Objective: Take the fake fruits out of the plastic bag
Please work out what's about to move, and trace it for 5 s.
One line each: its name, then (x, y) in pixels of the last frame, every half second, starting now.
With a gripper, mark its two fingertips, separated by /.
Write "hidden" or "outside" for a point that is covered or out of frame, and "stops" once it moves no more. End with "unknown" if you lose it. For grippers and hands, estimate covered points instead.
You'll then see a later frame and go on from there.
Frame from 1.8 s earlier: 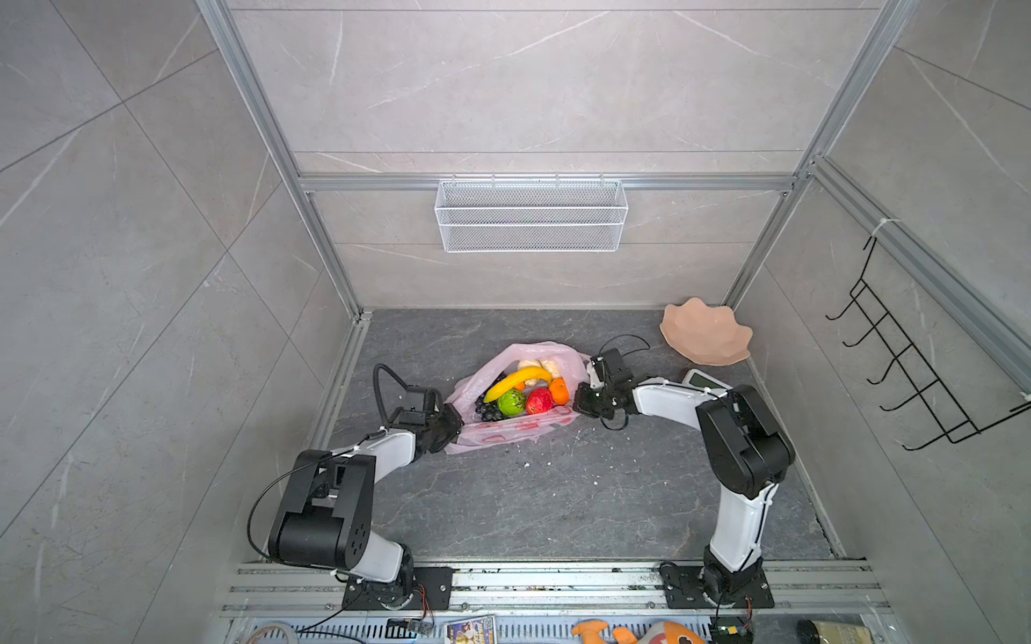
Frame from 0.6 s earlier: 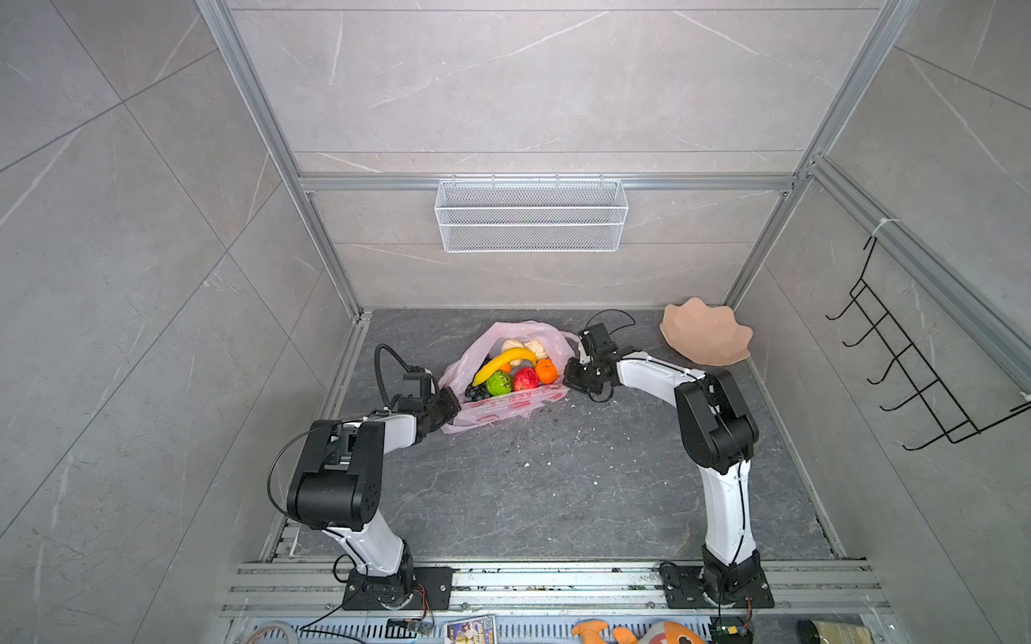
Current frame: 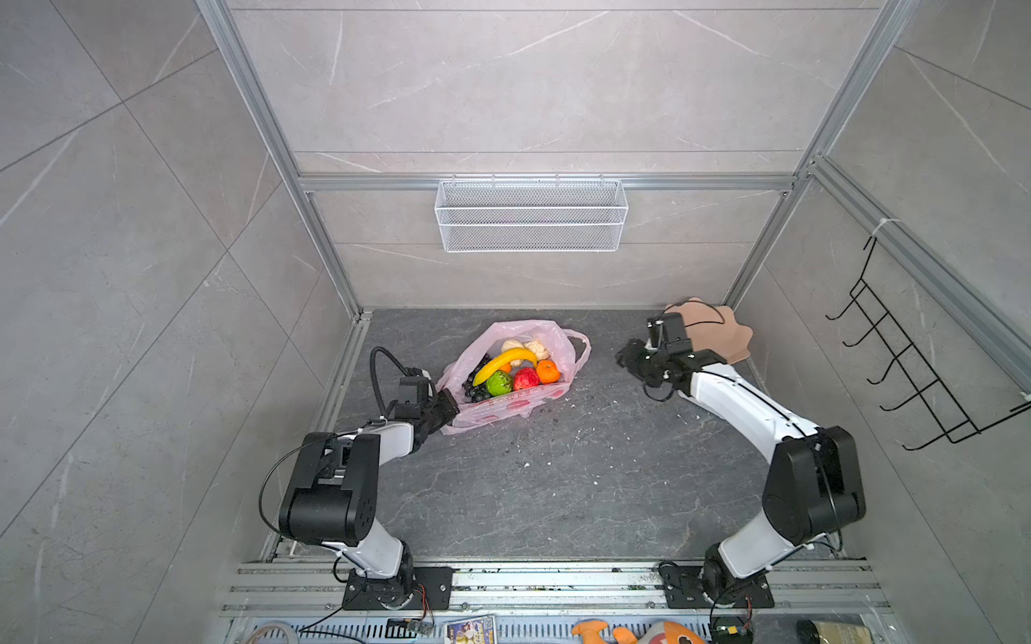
peach scalloped bowl: (706, 332) (706, 332) (706, 332) (706, 332) (706, 332) (706, 331) (697, 327) (665, 340) (644, 382) (601, 440) (604, 462)
right gripper: (617, 362)/(622, 349) (680, 362)/(681, 346) (686, 356)/(688, 341) (677, 356)/(681, 341) (674, 355)/(678, 341) (676, 351)/(679, 342) (674, 349)/(677, 343) (661, 369)/(664, 361) (657, 420)/(660, 412) (630, 481)/(633, 473) (636, 499)/(640, 491)

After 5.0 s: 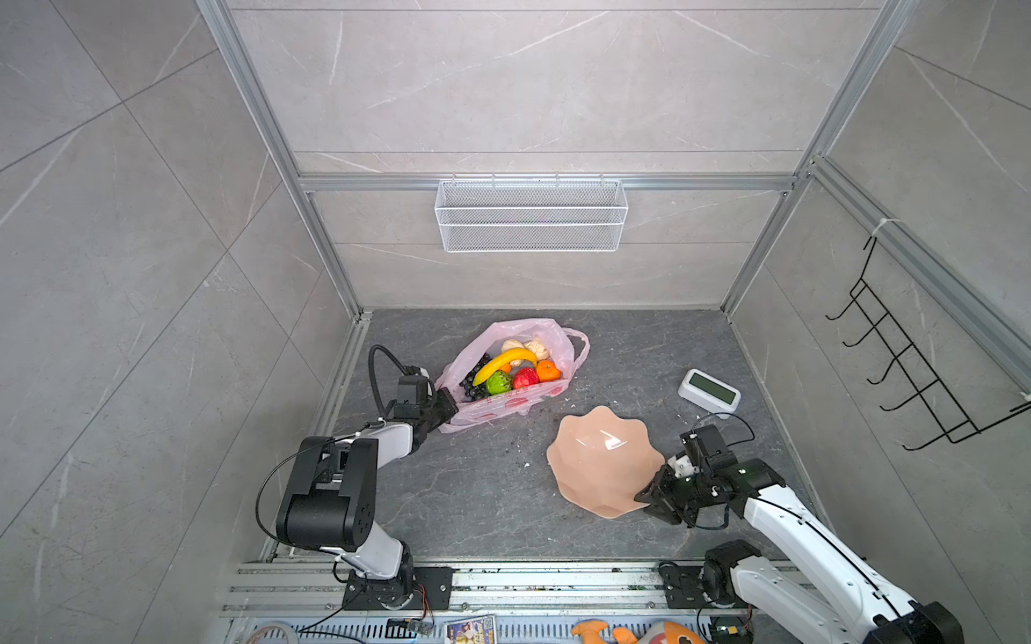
pink plastic bag: (511, 375) (511, 375) (510, 375) (508, 378) (508, 394) (515, 415) stops
large orange: (548, 372) (548, 372) (548, 372) (546, 373) (544, 382) (545, 394) stops
red apple: (525, 382) (525, 382) (525, 382) (525, 382) (524, 393) (526, 411) stops
bumpy green fruit: (499, 383) (499, 383) (499, 383) (499, 384) (497, 397) (499, 416) stops
yellow banana: (504, 361) (504, 361) (504, 361) (504, 361) (504, 371) (508, 386) stops
dark grape bunch: (475, 385) (475, 385) (475, 385) (475, 387) (477, 404) (483, 428) (491, 435) stops
beige fruit: (512, 349) (512, 349) (512, 349) (512, 351) (510, 362) (509, 376) stops
left gripper: (454, 402)/(454, 409) (454, 402)/(454, 409) (454, 402)/(454, 409) (454, 404)/(454, 411) (458, 425)/(460, 432) (474, 456)/(476, 463) (487, 464)/(488, 470) (487, 464)/(488, 470) (487, 463)/(488, 470) (487, 462)/(489, 469) (488, 448)/(494, 460)
right gripper: (636, 499)/(640, 491) (646, 456)/(651, 443) (592, 390)/(596, 379) (560, 356)/(563, 348) (561, 374)/(563, 367) (565, 387)/(568, 380) (567, 387)/(573, 380) (542, 390)/(559, 391) (533, 391)/(557, 398) stops

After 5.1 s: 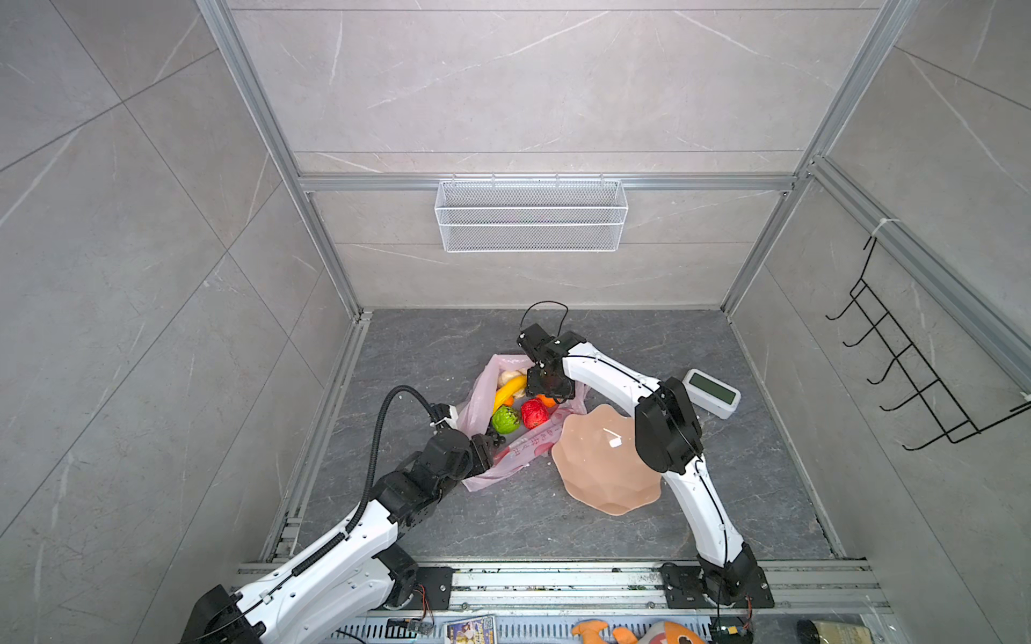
large orange: (546, 396) (550, 396) (556, 394) (586, 407) (611, 444) (610, 451) (609, 457) stops
left gripper: (488, 441)/(496, 456) (489, 437)/(497, 452) (490, 423)/(496, 440) (482, 411)/(490, 415) (474, 407)/(480, 411) (469, 409)/(474, 413) (464, 411)/(468, 416) stops
right gripper: (532, 393)/(557, 399) (535, 394)/(561, 399) (543, 393)/(569, 398) (574, 407)/(599, 411) (596, 446)/(623, 446) (594, 452)/(625, 453) (593, 458)/(626, 460) (591, 464)/(627, 467) (574, 432)/(616, 436) (528, 396)/(567, 399) (520, 401)/(556, 404)

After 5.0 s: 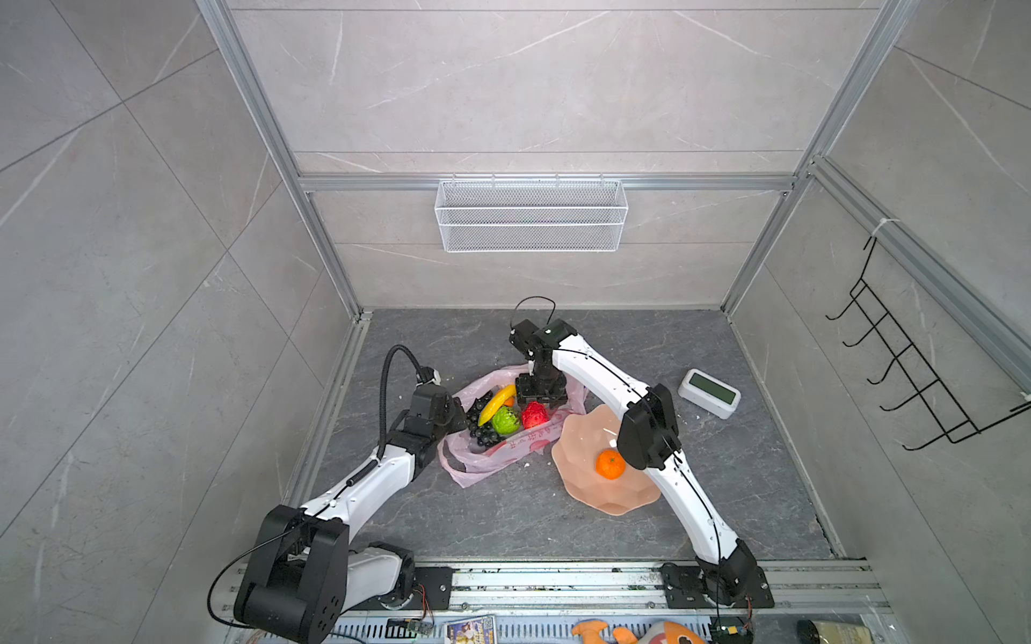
right gripper: (520, 401)/(556, 404) (522, 411)/(554, 411) (530, 407)/(559, 407) (559, 443)/(579, 430) (574, 472)/(589, 453) (578, 484)/(592, 465) (573, 487)/(589, 468) (570, 489)/(587, 467) (569, 485)/(587, 461) (559, 463)/(575, 440) (528, 437)/(542, 419)

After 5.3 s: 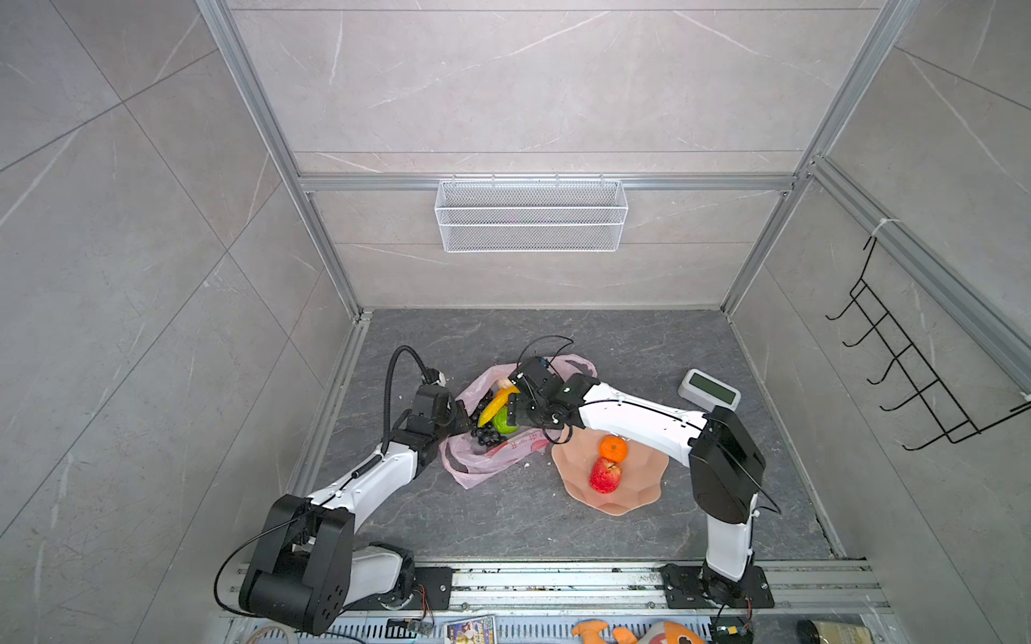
bumpy green fruit: (506, 420) hidden hidden hidden hidden (583, 424) (617, 452) (638, 471) stops
right gripper: (509, 422)/(522, 406) (491, 427)/(514, 412) (491, 427)/(513, 413) (507, 423)/(526, 409) (540, 426)/(555, 408) (577, 434)/(587, 413) (619, 463)/(615, 440) (645, 483)/(633, 459) stops

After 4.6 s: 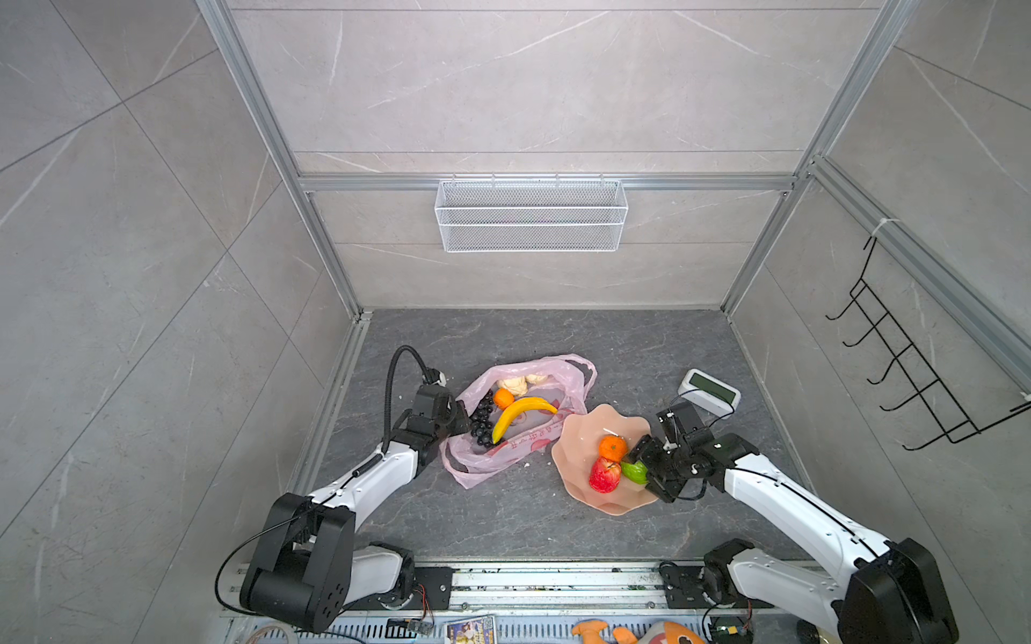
right gripper: (646, 486)/(630, 454) (654, 483)/(638, 456) (658, 480)/(643, 455) (655, 467)/(640, 446) (605, 434)/(599, 414) (527, 404)/(530, 380) (512, 393)/(517, 369) (505, 388)/(513, 365) (499, 384)/(509, 362) (502, 384)/(511, 363) (509, 386)/(517, 364)

